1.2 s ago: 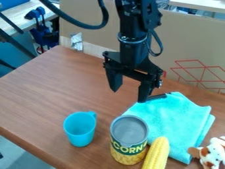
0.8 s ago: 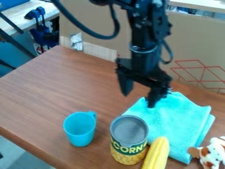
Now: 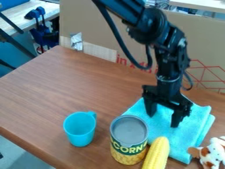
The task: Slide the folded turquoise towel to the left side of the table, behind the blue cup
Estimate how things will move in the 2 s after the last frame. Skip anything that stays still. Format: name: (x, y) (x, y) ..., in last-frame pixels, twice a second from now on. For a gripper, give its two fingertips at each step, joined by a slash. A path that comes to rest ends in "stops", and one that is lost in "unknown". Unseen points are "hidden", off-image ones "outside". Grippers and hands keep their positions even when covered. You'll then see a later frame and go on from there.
folded turquoise towel: (170, 123) (166, 122) (114, 108) (75, 95) (65, 91)
blue plastic cup: (80, 128) (80, 128) (73, 130) (70, 129) (70, 129)
can of corn: (129, 140) (128, 140) (109, 145) stops
yellow corn cob: (156, 155) (155, 155) (148, 151) (149, 150) (149, 149)
black robot gripper: (151, 116)/(174, 127) (146, 118)/(168, 128) (98, 106)/(118, 114) (58, 89)/(77, 95) (50, 71)/(69, 76)

